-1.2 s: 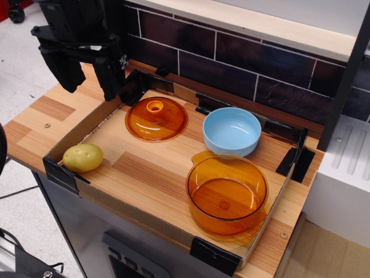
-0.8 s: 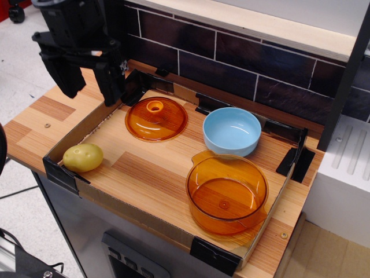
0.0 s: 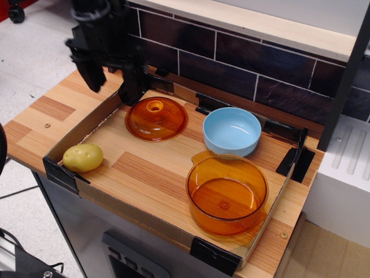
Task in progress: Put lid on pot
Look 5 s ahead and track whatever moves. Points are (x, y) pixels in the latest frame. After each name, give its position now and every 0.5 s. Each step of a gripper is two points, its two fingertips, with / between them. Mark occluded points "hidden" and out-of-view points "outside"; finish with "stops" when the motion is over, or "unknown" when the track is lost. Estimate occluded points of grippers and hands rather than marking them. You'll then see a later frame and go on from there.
orange transparent lid: (157, 119) (157, 119) (157, 119) (157, 119) (158, 120) (156, 121) (144, 102) (156, 110) (181, 151) (210, 184) (219, 187)
black robot gripper: (97, 91)/(132, 101) (110, 97)/(145, 107) (123, 104)/(159, 113) (137, 110)/(172, 120) (144, 115)/(169, 122) (142, 116)/(162, 121) (129, 93)/(150, 98) (139, 100)/(162, 106) (164, 140)/(188, 149) (195, 174)/(219, 185) (206, 178)/(230, 189)

